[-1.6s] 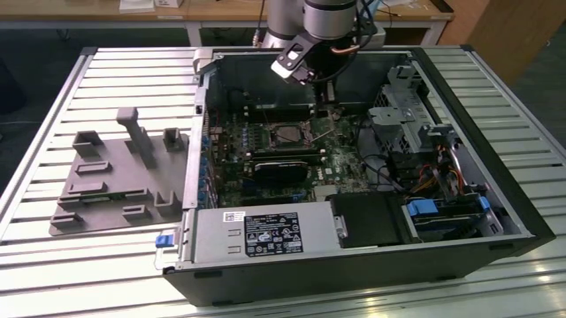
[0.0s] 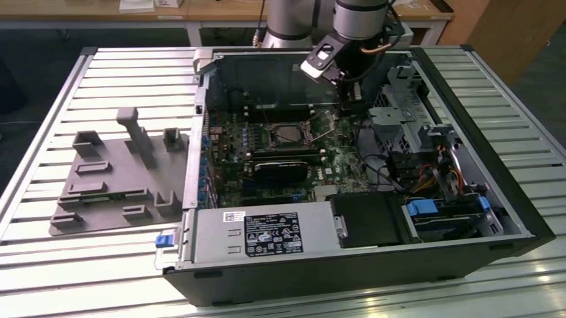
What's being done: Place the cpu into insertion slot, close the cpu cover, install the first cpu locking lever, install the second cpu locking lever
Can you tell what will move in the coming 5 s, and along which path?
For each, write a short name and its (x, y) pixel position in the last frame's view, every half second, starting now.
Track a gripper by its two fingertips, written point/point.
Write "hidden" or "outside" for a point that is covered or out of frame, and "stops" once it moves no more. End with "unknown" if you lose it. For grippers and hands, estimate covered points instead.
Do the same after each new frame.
first metal CPU locking lever: (324, 134) (324, 134) (324, 134) (323, 134) (322, 133) (321, 133) (320, 132) (318, 131) (315, 130) (312, 129) (309, 128)
gripper: (341, 119)/(341, 119) (341, 121)/(341, 121) (341, 123)/(341, 123) (341, 124)/(341, 124) (339, 124)/(339, 124) (334, 124)/(334, 124) (331, 124)/(331, 124) (330, 125)/(330, 124) (324, 125)/(324, 125) (318, 125)/(318, 125) (312, 125)/(312, 125)

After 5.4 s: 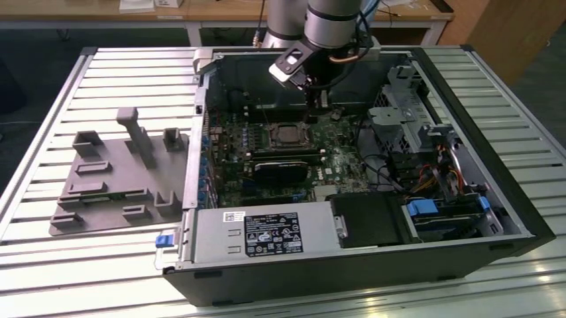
first metal CPU locking lever: (306, 129) (304, 130) (302, 130) (301, 132) (299, 133) (298, 135) (297, 136) (296, 137) (295, 139) stops
gripper: (310, 126)/(310, 126) (307, 126)/(307, 126) (305, 127)/(305, 126) (302, 128)/(302, 128) (299, 129)/(299, 129) (293, 130)/(293, 129) stops

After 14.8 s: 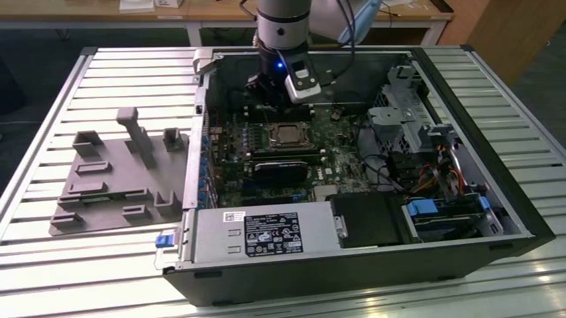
gripper: (282, 122)/(282, 122) (275, 123)/(275, 123) (268, 123)/(268, 123) (263, 123)/(262, 123) (260, 123)/(260, 123) (257, 120)/(257, 120) (256, 118)/(256, 118) (256, 115)/(256, 115) stops

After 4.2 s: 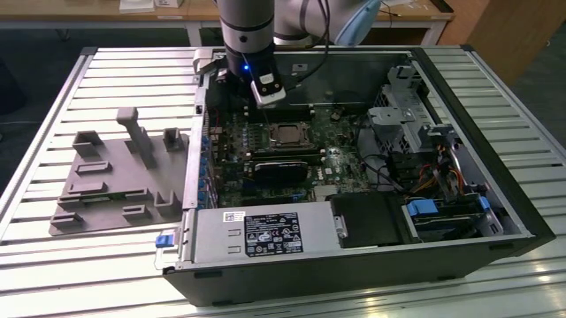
second metal CPU locking lever: (265, 117) (269, 117) (273, 117) (277, 117) (281, 117) stops
gripper: (255, 112)/(255, 112) (255, 111)/(255, 111) (258, 111)/(257, 111) (264, 110)/(263, 110) (271, 110)/(271, 110) (275, 110)/(275, 110) (279, 110)/(279, 110) (283, 110)/(283, 110) stops

